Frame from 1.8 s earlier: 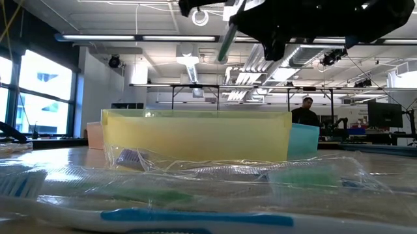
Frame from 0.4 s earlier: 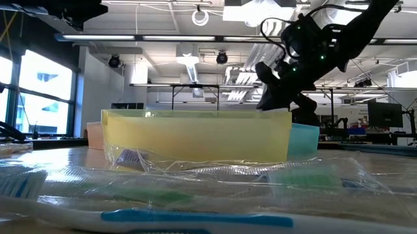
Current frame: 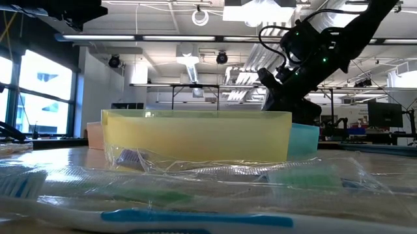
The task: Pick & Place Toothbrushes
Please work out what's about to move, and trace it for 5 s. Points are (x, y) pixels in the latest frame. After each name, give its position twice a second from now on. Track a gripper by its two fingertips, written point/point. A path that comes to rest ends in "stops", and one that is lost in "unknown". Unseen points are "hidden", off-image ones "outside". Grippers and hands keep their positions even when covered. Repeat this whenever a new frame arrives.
robot's left gripper: (109, 12)/(103, 4) (109, 12)/(103, 4) (109, 12)/(104, 4) (109, 11)/(103, 3) (108, 17)/(103, 8) (108, 21)/(102, 12) (108, 21)/(102, 12) (107, 25)/(101, 16) (106, 26)/(101, 17) (106, 28)/(100, 19) (105, 32)/(99, 23)
robot's right gripper: (261, 115)/(264, 117) (259, 113)/(267, 119) (235, 73)/(236, 78) (230, 45)/(230, 50) (230, 45)/(230, 49) (224, 42)/(224, 44) (221, 2)/(221, 3) outside (218, 33)/(218, 33) (241, 52)/(241, 52) (248, 75)/(250, 84)

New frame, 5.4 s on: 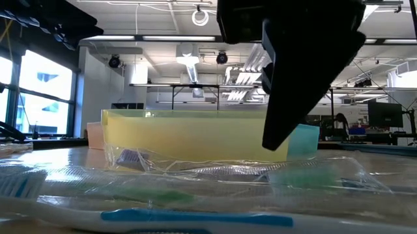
yellow plastic bin: (196, 137) (196, 137) (196, 137) (187, 137) (178, 137) stops
robot's right gripper: (272, 143)/(271, 148) (269, 158)/(270, 160) (280, 179)/(282, 179) (257, 172)/(261, 173) (241, 138)/(244, 142) (246, 99)/(246, 99) (244, 95)/(244, 95) (246, 114)/(247, 115) (246, 118)/(246, 118) (249, 133)/(255, 136) (255, 163)/(261, 164)

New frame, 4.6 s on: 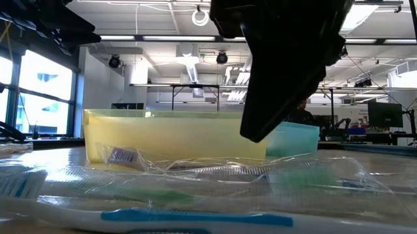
purple wrapped toothbrush: (203, 166) (203, 166) (201, 166) (212, 163) (210, 135) (207, 25) (219, 22) (223, 36) (214, 40) (205, 21) (205, 21)
robot's left gripper: (102, 40)/(96, 31) (102, 40)/(96, 31) (102, 40)/(96, 31) (102, 40)/(97, 31) (102, 40)/(97, 30) (103, 37)/(98, 28) (105, 32)/(100, 22) (106, 38)/(105, 28) (127, 25)/(126, 17) (161, 18)/(162, 10) outside
robot's right gripper: (251, 138)/(257, 141) (258, 169)/(264, 169) (272, 187)/(277, 185) (272, 186)/(272, 186) (267, 156)/(267, 156) (238, 22)/(239, 24) (237, 15)/(237, 16) (244, 46)/(244, 46) (228, 55)/(228, 56) (212, 31)/(212, 31) (211, 26)/(211, 27)

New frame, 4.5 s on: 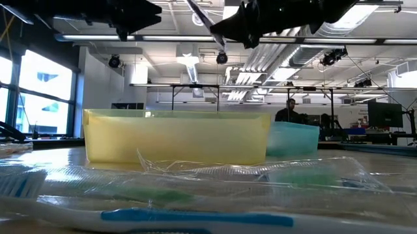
purple wrapped toothbrush: (205, 21) (205, 21) (204, 21) (204, 21) (204, 20) (205, 20) (205, 19) (205, 21) (198, 29) (169, 46) (152, 82)
robot's left gripper: (161, 18)/(162, 10) outside (180, 3)/outside (191, 3)/outside (191, 7)/outside (191, 6)/outside (191, 4)/(191, 2) (191, 4)/(191, 2) (187, 10)/(187, 8) (163, 45)/(163, 44) (150, 76)/(150, 75)
robot's right gripper: (212, 31)/(212, 31) (211, 26)/(211, 27) (211, 27)/(211, 27) (212, 32)/(212, 33) (211, 30)/(212, 30) (211, 30)/(211, 30) (211, 30)/(212, 30) (211, 26)/(211, 30) (219, 29)/(221, 41) (233, 29)/(235, 39) (237, 38)/(238, 47)

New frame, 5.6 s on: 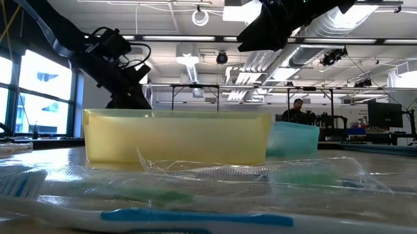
robot's left gripper: (149, 110)/(150, 109) (144, 120)/(150, 117) (149, 115)/(155, 111) (153, 114)/(158, 109) (163, 96)/(164, 94) (165, 74)/(165, 74) (165, 74)/(166, 74) (166, 61)/(166, 60) (147, 15)/(147, 15) outside outside
robot's right gripper: (238, 40)/(240, 49) (238, 40)/(240, 49) (238, 40)/(240, 49) (238, 40)/(240, 49) (236, 39)/(238, 45) (237, 42)/(237, 42) (235, 37)/(235, 38) (234, 30)/(234, 30) outside outside outside

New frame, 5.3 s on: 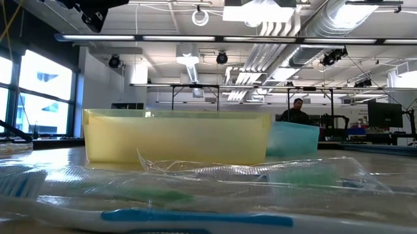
blue wrapped toothbrush: (268, 178) (268, 178) (268, 178) (268, 178) (268, 178) (268, 178) (265, 179) (265, 178) (268, 172) (266, 83) (247, 43)
robot's left gripper: outside (127, 6)/(127, 6) (125, 11)/(125, 11) (124, 16)/(124, 16) (122, 20)/(122, 20) (121, 24)/(121, 24) (121, 25)/(121, 25) (121, 25)/(121, 25) (121, 25)/(121, 25) outside outside
robot's right gripper: outside outside (385, 97)/(349, 116) outside/(398, 166) outside/(393, 171) outside/(389, 204) (361, 192)/(342, 184) (349, 193)/(334, 183) (349, 192)/(348, 191) (352, 117)/(351, 118) (288, 10)/(287, 11)

